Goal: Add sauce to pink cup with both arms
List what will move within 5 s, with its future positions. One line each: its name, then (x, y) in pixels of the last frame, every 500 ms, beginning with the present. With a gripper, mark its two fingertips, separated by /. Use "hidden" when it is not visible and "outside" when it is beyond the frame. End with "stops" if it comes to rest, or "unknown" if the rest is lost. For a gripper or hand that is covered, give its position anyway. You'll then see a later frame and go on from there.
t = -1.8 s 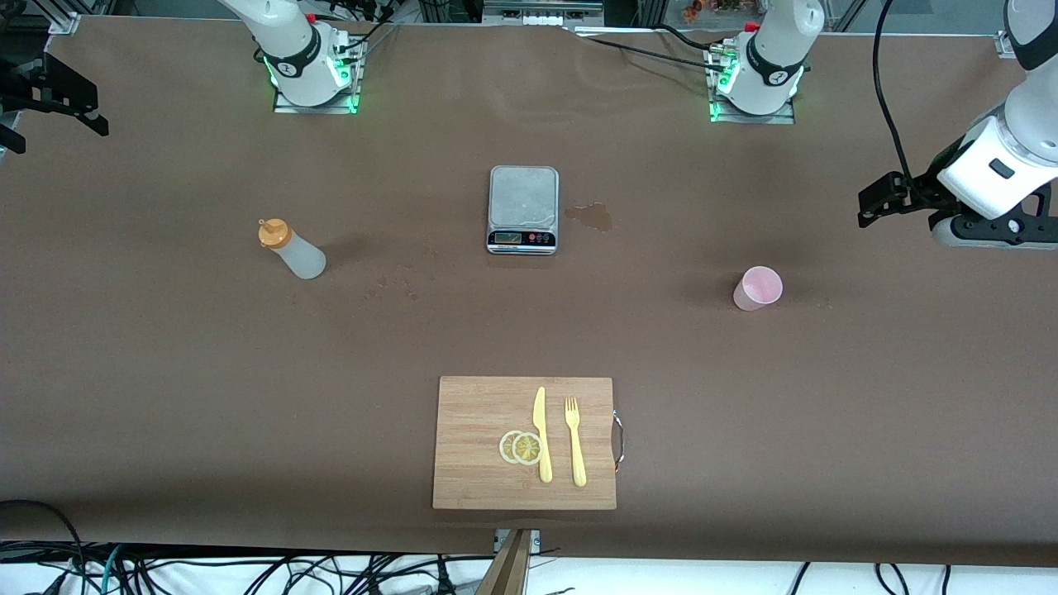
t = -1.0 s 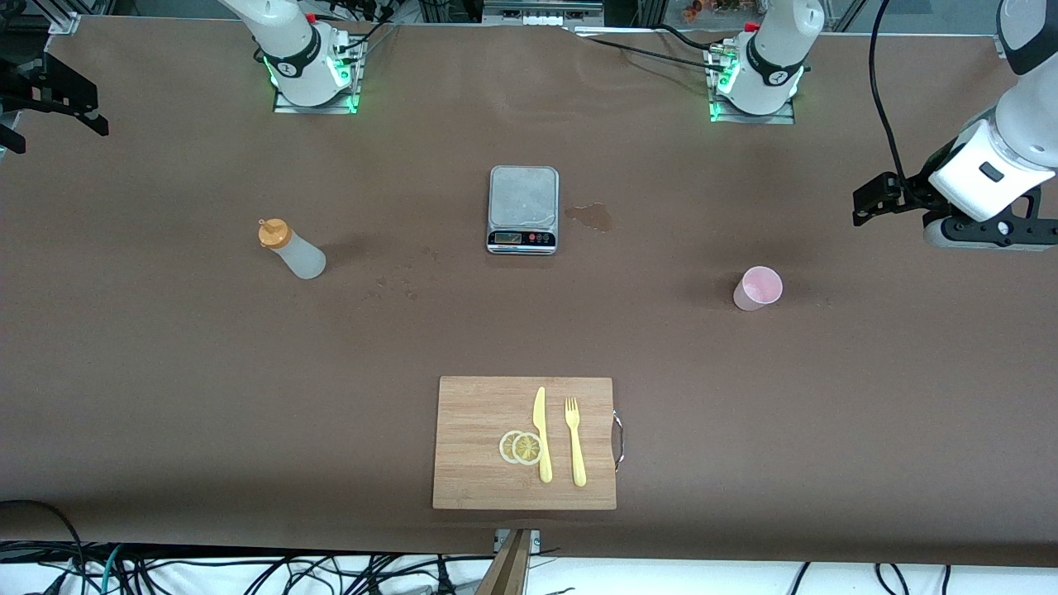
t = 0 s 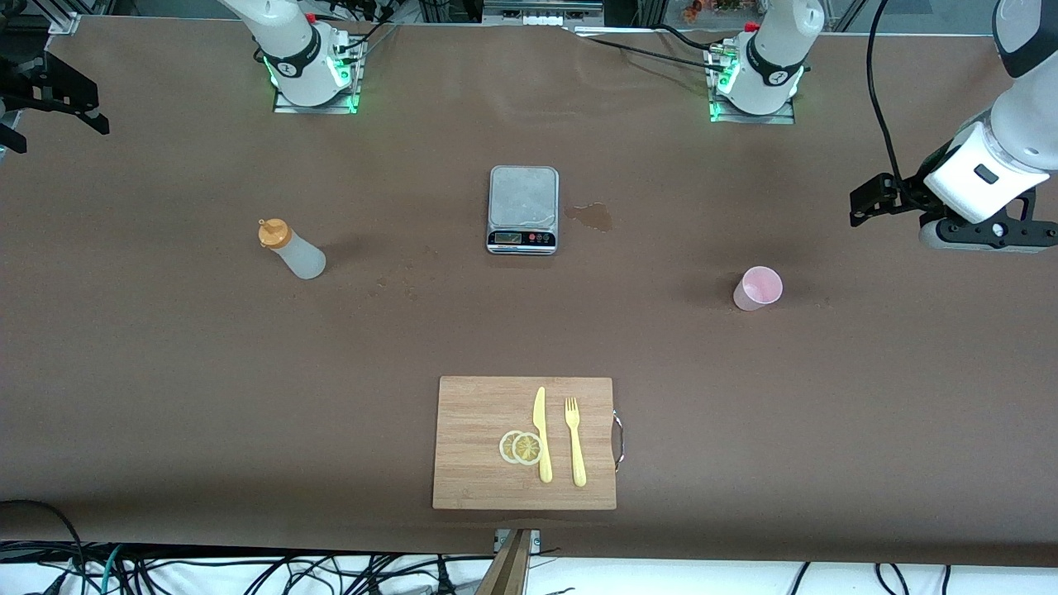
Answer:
pink cup: (757, 288) (757, 288) (757, 288) (757, 288) (757, 288) (757, 288) (757, 288) (757, 288) (732, 283) (614, 224) (544, 193)
robot's left gripper: (855, 219)/(918, 222) (854, 219)/(918, 222) (854, 219)/(917, 223) (853, 220)/(916, 223) (826, 237)/(883, 241) (781, 283)/(829, 286) (758, 288)/(800, 291) (769, 291)/(779, 291) (750, 285)/(752, 285) (628, 223)/(630, 223) (550, 181)/(552, 181)
robot's right gripper: (27, 145)/(104, 129) (29, 142)/(105, 125) (25, 140)/(101, 124) (25, 140)/(101, 124) (27, 140)/(103, 124) (28, 140)/(103, 124) (30, 140)/(105, 124) (30, 140)/(105, 124) (32, 138)/(107, 121) (44, 141)/(115, 118) (61, 153)/(126, 121)

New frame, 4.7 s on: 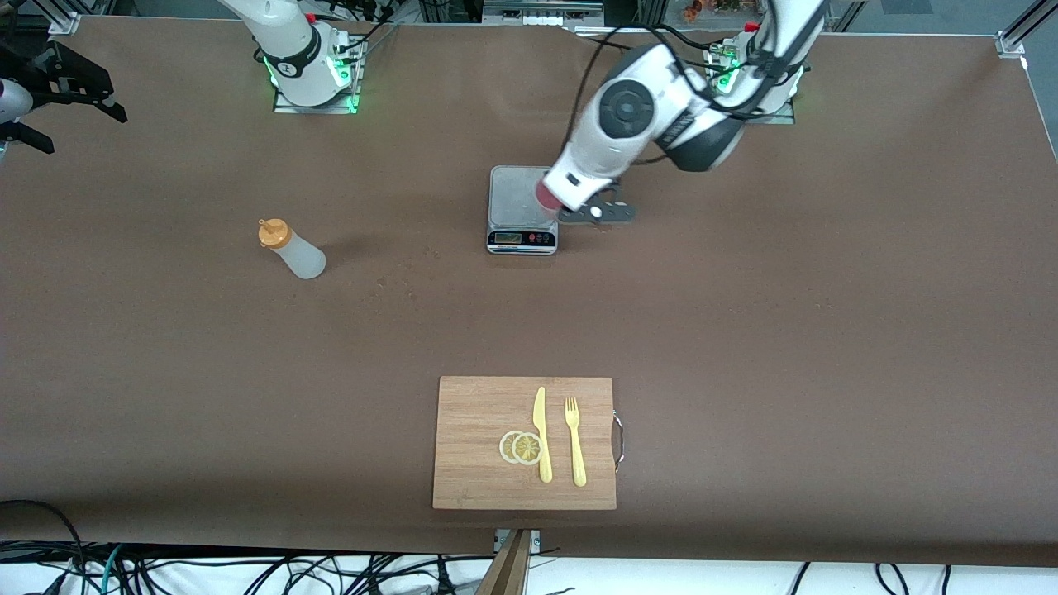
pink cup: (552, 193) (536, 192) (522, 192) stops
sauce bottle with orange cap: (293, 250) (293, 250) (293, 250) (293, 250) (293, 250) (293, 250) (293, 250) (293, 250) (295, 249) (302, 250) (322, 252)
robot's left gripper: (572, 191)/(574, 191) (539, 189)/(542, 188) (536, 187)/(570, 182) (617, 216)/(671, 215) (751, 235)/(811, 242) (834, 210)/(897, 218) (828, 206)/(891, 214) stops
robot's right gripper: (54, 146)/(122, 118) (63, 160)/(126, 126) (82, 183)/(128, 137) (130, 219)/(150, 164) (191, 264)/(192, 212) (250, 281)/(247, 237) (277, 272)/(274, 231) (298, 263)/(294, 223) (310, 255)/(307, 226) (331, 249)/(329, 237) (344, 263)/(342, 253)

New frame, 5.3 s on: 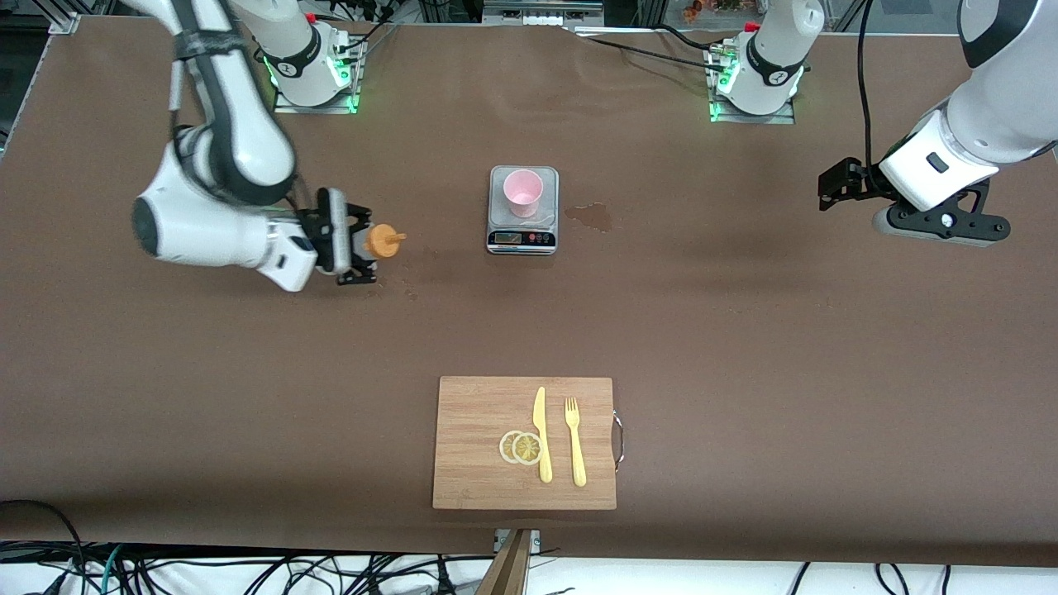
sauce bottle with orange cap: (364, 246) (403, 224) (435, 203) (450, 187) (460, 179) (462, 175) (453, 175) (426, 175) (391, 174) (345, 210) (296, 255)
robot's right gripper: (386, 254)/(386, 243) (427, 232)/(428, 222) (446, 214)/(448, 204) (462, 202)/(463, 193) (466, 196)/(467, 187) (464, 187)/(465, 178) (460, 190)/(461, 181) (448, 178)/(450, 168) (416, 183)/(417, 172) (356, 222)/(358, 210) (325, 260)/(325, 248)

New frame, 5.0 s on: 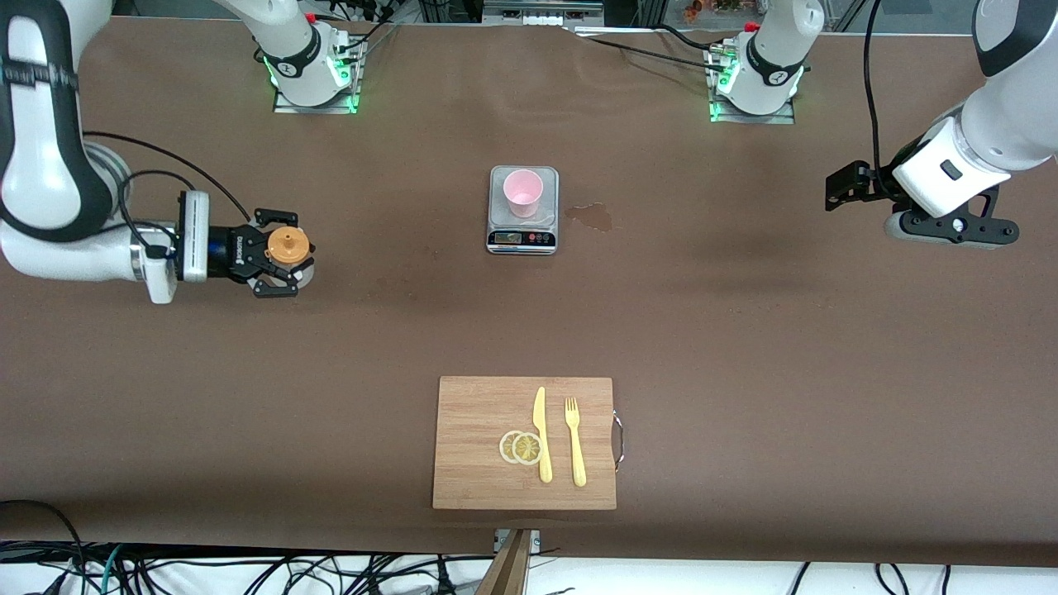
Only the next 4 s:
sauce bottle with orange cap: (293, 258) (334, 282) (357, 280) stops
robot's right gripper: (325, 262)/(325, 250) (360, 286)/(360, 276) (382, 282)/(381, 268) (370, 295)/(366, 251) (310, 289)/(304, 246) (212, 273)/(211, 222) (122, 225)/(149, 172) (77, 179)/(139, 149) (67, 162)/(140, 147)

